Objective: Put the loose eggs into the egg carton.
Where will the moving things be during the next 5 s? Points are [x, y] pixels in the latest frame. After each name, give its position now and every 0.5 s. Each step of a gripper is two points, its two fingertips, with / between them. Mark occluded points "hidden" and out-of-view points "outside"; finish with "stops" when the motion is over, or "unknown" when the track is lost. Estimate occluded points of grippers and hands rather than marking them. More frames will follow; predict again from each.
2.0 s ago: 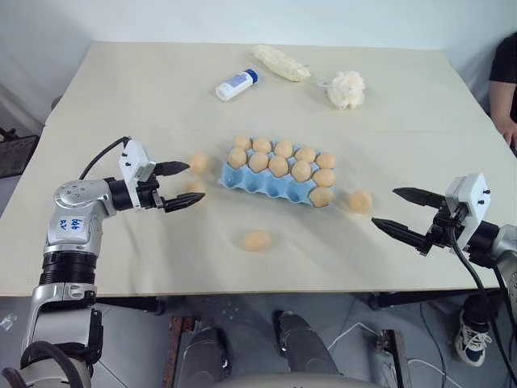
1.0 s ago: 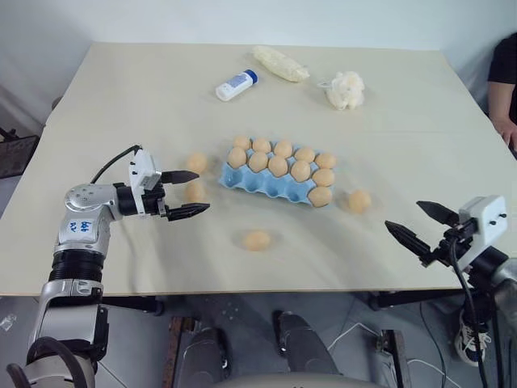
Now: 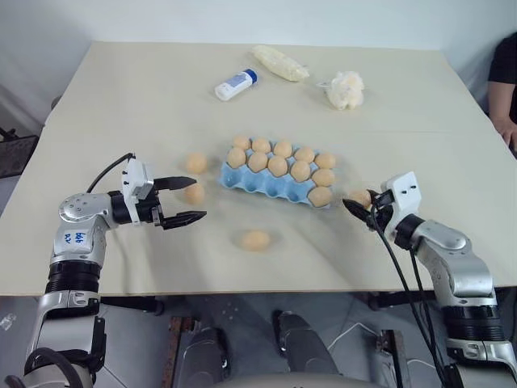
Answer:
brown egg: [359, 200] [345, 159] [301, 178] [300, 188] stops
brown egg: [256, 240] [256, 240] [256, 240] [256, 240] [256, 240] [256, 240] [256, 240] [255, 239] [254, 238] [261, 219] [269, 197]
left gripper: [197, 181]/[208, 213] [196, 178]/[207, 210] [195, 176]/[207, 209] [192, 176]/[204, 208] [186, 176]/[197, 210] [176, 187]/[184, 223] [171, 205]/[176, 241] [170, 206]/[175, 243] [170, 208]/[174, 245] [171, 205]/[177, 242] [172, 202]/[179, 239]
right gripper: [367, 190]/[342, 200] [351, 150]/[325, 162] [305, 167]/[284, 181] [311, 168]/[289, 195] [352, 203]/[338, 239] [343, 209]/[332, 248] [288, 197]/[279, 235] [268, 213]/[261, 241] [247, 228]/[244, 247] [256, 200]/[248, 224] [266, 170]/[252, 200]

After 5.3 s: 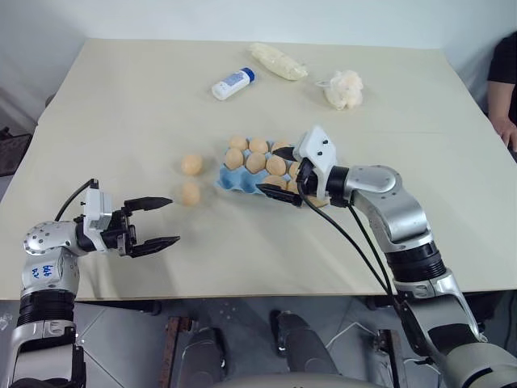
brown egg: [194, 192] [194, 192] [194, 192] [194, 192] [194, 192] [194, 192] [190, 180] [212, 151] [249, 175] [257, 180] [257, 180]
left gripper: [173, 200]/[180, 238] [147, 172]/[172, 196] [120, 178]/[157, 183] [130, 199]/[168, 203] [175, 188]/[208, 194] [184, 183]/[217, 189] [179, 171]/[208, 176] [221, 141]/[236, 155] [254, 152]/[269, 172] [225, 130]/[246, 153] [169, 168]/[198, 179]
right gripper: [271, 152]/[255, 185] [319, 167]/[308, 204] [350, 179]/[343, 214] [352, 176]/[347, 213] [352, 173]/[347, 209] [353, 179]/[348, 215] [358, 177]/[351, 213] [359, 179]/[351, 214] [363, 183]/[353, 220] [365, 180]/[355, 217] [364, 177]/[356, 214]

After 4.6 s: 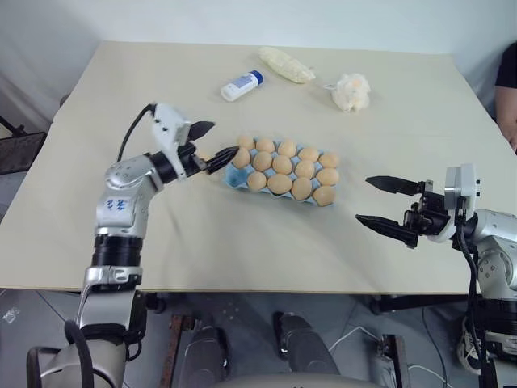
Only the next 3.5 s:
brown egg: [201, 162] [201, 162] [199, 163] [201, 160] [210, 152] [223, 158] [232, 171] [234, 174]
left gripper: [216, 124]/[239, 147] [157, 179]/[188, 188] [175, 157]/[204, 167] [193, 149]/[217, 157] [208, 142]/[228, 151] [226, 142]/[242, 156] [227, 139]/[249, 158] [217, 136]/[239, 152]

